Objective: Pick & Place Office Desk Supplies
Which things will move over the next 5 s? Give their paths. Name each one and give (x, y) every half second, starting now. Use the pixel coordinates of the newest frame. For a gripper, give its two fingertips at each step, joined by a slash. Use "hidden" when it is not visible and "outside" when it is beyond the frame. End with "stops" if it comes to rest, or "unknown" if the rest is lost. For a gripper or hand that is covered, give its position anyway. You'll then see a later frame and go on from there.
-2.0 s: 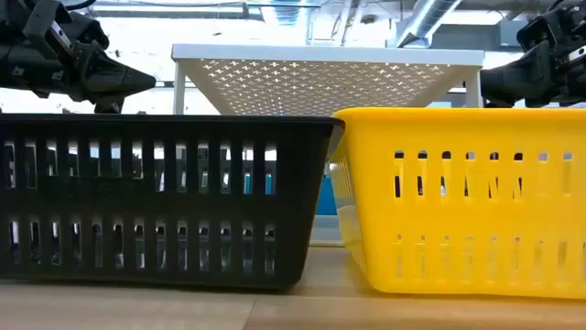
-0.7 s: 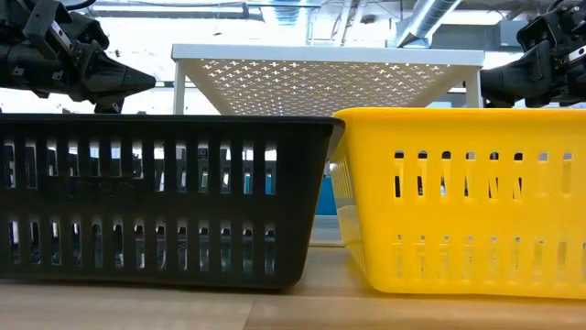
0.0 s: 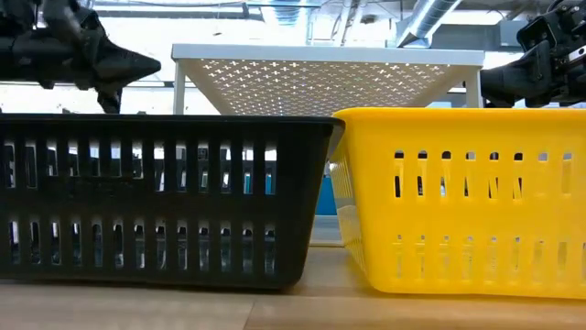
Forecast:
robot's left gripper: (161, 66)/(161, 66) (162, 68)/(162, 68) (165, 68)/(165, 68) (172, 70)/(172, 70) (174, 59)/(174, 58) (174, 71)/(173, 49) stops
robot's right gripper: (469, 78)/(464, 82) (469, 77)/(464, 82) (463, 42)/(459, 48) outside outside outside outside outside (364, 67)/(382, 64) (413, 119)/(427, 109) (430, 163)/(443, 149)

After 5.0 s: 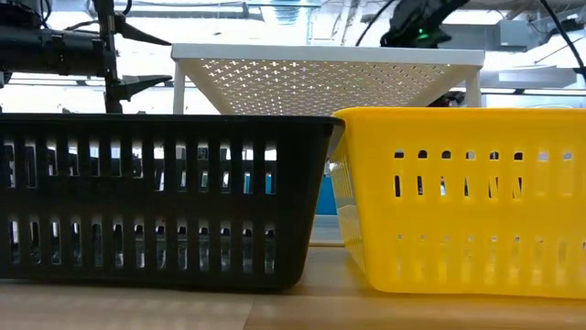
robot's left gripper: (173, 76)/(173, 45) (172, 78)/(172, 48) (171, 80)/(172, 51) (170, 80)/(171, 53) (170, 79)/(171, 54) (170, 79)/(171, 54) (170, 79)/(171, 54) (170, 80)/(171, 55) (170, 80)/(172, 55) (170, 83)/(172, 58) (171, 86)/(173, 61)
robot's right gripper: (430, 163)/(443, 149) (433, 183)/(446, 170) (442, 199)/(454, 185) (448, 202)/(459, 189) (447, 200)/(451, 196) (450, 199)/(450, 199) (447, 189)/(447, 189) (443, 154)/(443, 154) (397, 94)/(397, 94) (341, 76)/(341, 76) (324, 112)/(324, 112)

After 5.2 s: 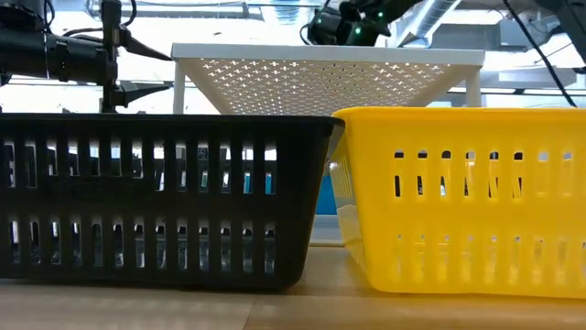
robot's left gripper: (171, 85)/(173, 60) (172, 83)/(174, 58) (173, 83)/(174, 58) (177, 82)/(180, 58) (199, 93)/(218, 85) (188, 143)/(211, 138) (188, 171)/(212, 170) (188, 189)/(209, 190) (197, 175)/(202, 175) (253, 88)/(257, 83) (284, 139)/(287, 134)
robot's right gripper: (329, 128)/(329, 128) (336, 157)/(336, 157) (311, 153)/(318, 154) (311, 113)/(318, 116) (326, 54)/(333, 58) (362, 11)/(369, 17) outside outside stops

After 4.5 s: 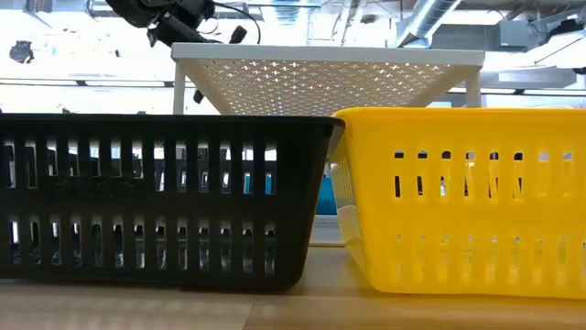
robot's left gripper: (253, 88)/(257, 83) (284, 139)/(287, 134) (273, 157)/(277, 152) (265, 163)/(274, 155) (266, 163)/(280, 149) (262, 164)/(272, 156) (268, 162)/(268, 161) (269, 172)/(269, 172) (257, 173)/(257, 173) (253, 175)/(253, 175) (266, 167)/(266, 167)

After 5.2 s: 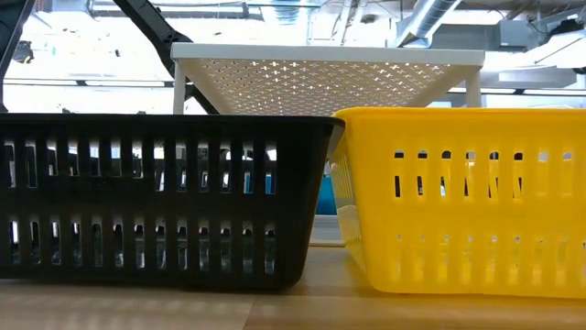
robot's left gripper: (272, 164)/(272, 164) (259, 113)/(259, 113) (221, 8)/(221, 8) (222, 6)/outside (235, 15)/outside (232, 2)/outside (232, 1)/outside outside (210, 1)/outside outside (202, 1)/outside
robot's right gripper: outside outside outside/(496, 3) outside outside outside outside outside (487, 62)/(491, 71) (357, 38)/(361, 46) (286, 98)/(291, 106)

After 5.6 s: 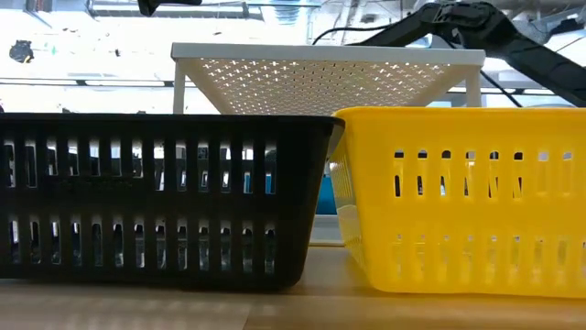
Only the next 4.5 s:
white perforated rack: (327, 119) (327, 119) (327, 119) (327, 119) (327, 119) (327, 119) (327, 119) (327, 119) (327, 119) (337, 99)
robot's left gripper: (201, 1)/outside (201, 1)/outside (202, 0)/outside outside outside outside outside outside outside outside
robot's right gripper: (268, 146)/(274, 152) (294, 165)/(301, 169) (305, 170)/(316, 174) (300, 169)/(310, 171) (287, 155)/(293, 157) (287, 151)/(288, 151) (288, 171)/(288, 171) (292, 166)/(292, 166) (304, 186)/(304, 186) (293, 172)/(293, 172)

